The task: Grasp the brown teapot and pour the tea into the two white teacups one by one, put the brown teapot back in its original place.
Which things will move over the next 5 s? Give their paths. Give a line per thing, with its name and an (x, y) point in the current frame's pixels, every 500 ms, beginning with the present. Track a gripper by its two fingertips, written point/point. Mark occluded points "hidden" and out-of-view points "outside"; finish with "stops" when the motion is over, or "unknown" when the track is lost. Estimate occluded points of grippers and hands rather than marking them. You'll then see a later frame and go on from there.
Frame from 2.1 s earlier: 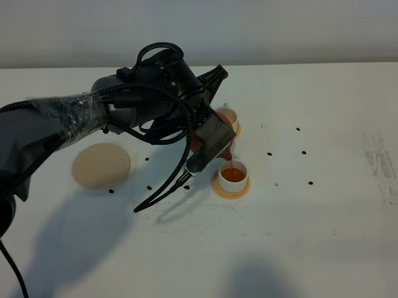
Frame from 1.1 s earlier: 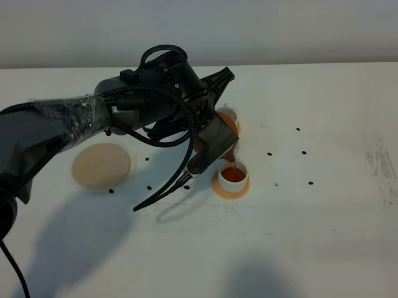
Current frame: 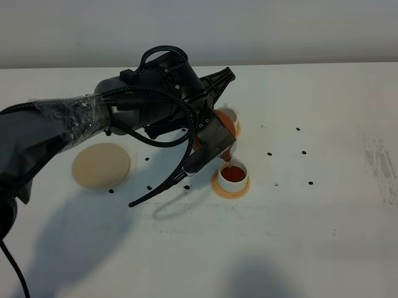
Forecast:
brown teapot: (213, 133) (213, 132) (215, 131) (215, 131) (211, 143) (198, 139) (190, 157) (186, 178) (185, 183) (185, 188) (185, 161)
black robot gripper: (195, 117)/(200, 110) (195, 116)/(200, 108) (197, 114)/(201, 107) (197, 114)/(201, 107) (187, 135)/(192, 127) (170, 135)/(174, 127) (158, 154)/(161, 145) (154, 180)/(155, 171) (154, 187)/(156, 178) (155, 192)/(156, 183) (156, 166)/(156, 157)

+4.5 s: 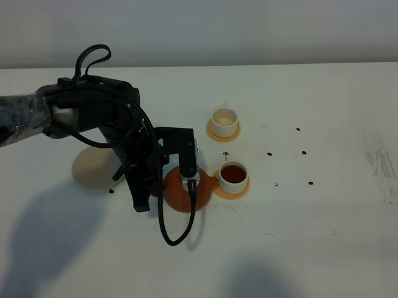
brown teapot: (185, 189) (185, 162) (186, 136) (186, 114) (188, 111) (189, 108) (190, 103) (191, 95) (194, 93) (194, 94) (197, 92)
black robot gripper: (155, 193)/(156, 184) (156, 167)/(156, 158) (157, 141)/(157, 133) (158, 120)/(157, 111) (160, 116)/(159, 107) (162, 112)/(161, 103) (162, 105)/(162, 97) (165, 96)/(165, 87) (167, 91)/(168, 82) (168, 91)/(170, 82) (172, 86)/(174, 78)

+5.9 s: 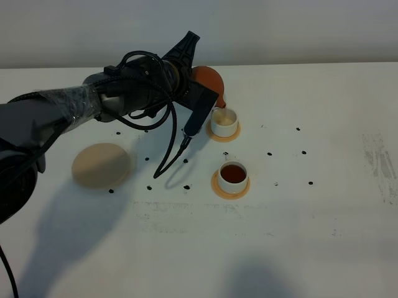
brown teapot: (202, 88) (201, 86) (203, 85) (203, 83) (203, 82) (204, 81) stops
black robot gripper: (179, 77)/(182, 70) (179, 75)/(182, 67) (183, 71)/(187, 64) (184, 69)/(187, 62) (185, 68)/(188, 60) (186, 67)/(189, 59) (188, 65)/(191, 57) (189, 64)/(192, 56) stops

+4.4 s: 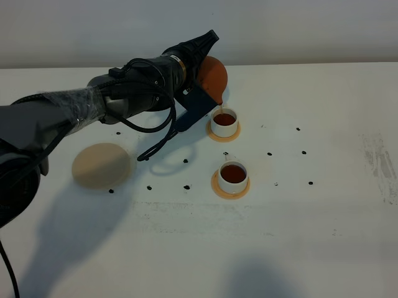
brown teapot: (206, 79) (206, 79) (207, 79) (207, 79) (207, 79) (204, 79) (196, 77) (188, 75) (174, 80) (169, 98) (168, 119)
black robot gripper: (190, 63)/(193, 56) (191, 63)/(194, 55) (192, 63)/(195, 55) (193, 62)/(196, 55) (194, 62)/(197, 55) (187, 65)/(190, 57) (174, 69)/(176, 61) (161, 74)/(162, 66) (156, 96)/(150, 90) (154, 116)/(147, 111) (154, 135)/(146, 130)

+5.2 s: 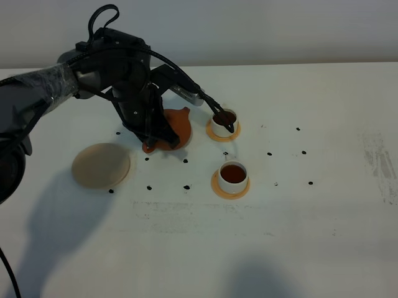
brown teapot: (167, 130) (167, 125) (158, 115) (128, 119) (99, 141) (87, 156) (93, 157) (95, 161) stops
black robot gripper: (154, 144)/(146, 140) (153, 139)/(145, 135) (143, 130)/(135, 126) (113, 138)/(105, 134) (84, 162)/(75, 158) (73, 175)/(64, 172) (78, 177)/(69, 174) (81, 180)/(71, 177) (77, 175)/(64, 171) (65, 160)/(46, 155) (36, 141)/(15, 138)

